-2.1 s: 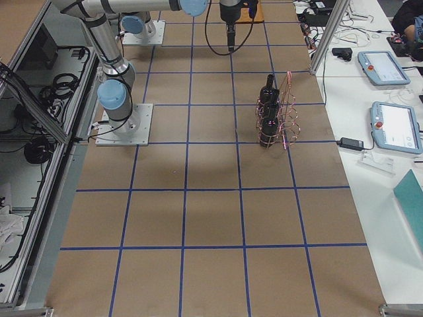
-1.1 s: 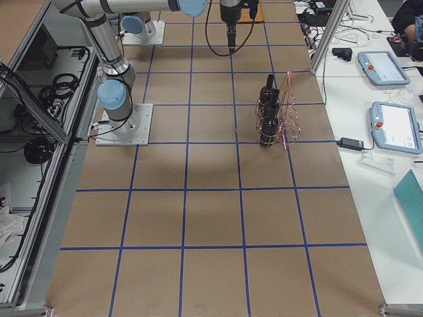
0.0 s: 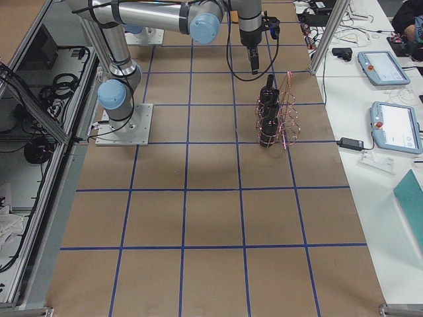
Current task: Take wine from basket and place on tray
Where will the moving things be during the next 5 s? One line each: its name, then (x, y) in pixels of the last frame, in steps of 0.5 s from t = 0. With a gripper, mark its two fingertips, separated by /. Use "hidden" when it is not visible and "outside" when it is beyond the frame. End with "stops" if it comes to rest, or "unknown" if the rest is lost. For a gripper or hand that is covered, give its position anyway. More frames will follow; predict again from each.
dark wine bottle: (270, 112) (270, 112) (270, 112) (270, 112) (270, 112) (270, 111) (270, 110) (271, 106) (270, 94) (257, 78) (244, 62)
robot's right gripper: (253, 59)/(256, 74) (264, 75)/(269, 89) (270, 84)/(274, 96) (274, 89)/(278, 100) (275, 91)/(279, 101) (276, 92)/(279, 101) (277, 93)/(278, 98) (278, 89)/(280, 94) (278, 75)/(280, 80) (256, 55)/(258, 60) (242, 38)/(243, 43)

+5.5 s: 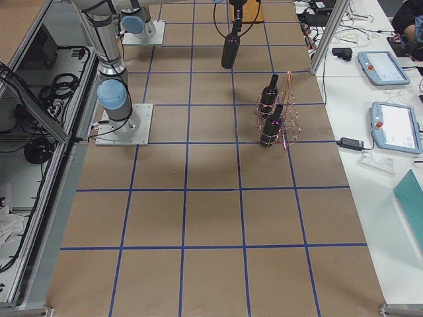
robot's left gripper: outside outside outside outside outside outside outside (215, 2)/(218, 12) (222, 16)/(224, 26) (223, 19)/(226, 29) (223, 23)/(225, 29)
robot's right gripper: (238, 28)/(238, 32) (236, 26)/(235, 30) (232, 27)/(231, 31) (231, 29)/(230, 32) (230, 31)/(230, 35) (232, 21)/(230, 31) (243, 28)/(242, 39) (248, 35)/(246, 48) (247, 41)/(247, 55) (242, 45)/(245, 58) (239, 45)/(243, 58)

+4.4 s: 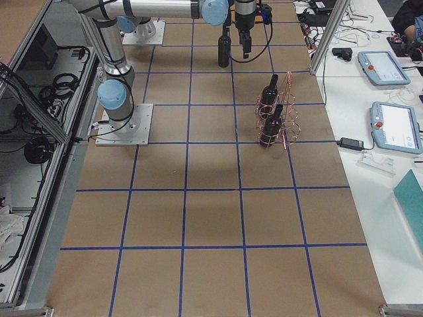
robot's left gripper: (224, 19)/(226, 29) (223, 21)/(225, 29) (224, 25)/(225, 29) (227, 21)/(228, 25) (235, 4)/(236, 7) outside outside outside outside outside outside

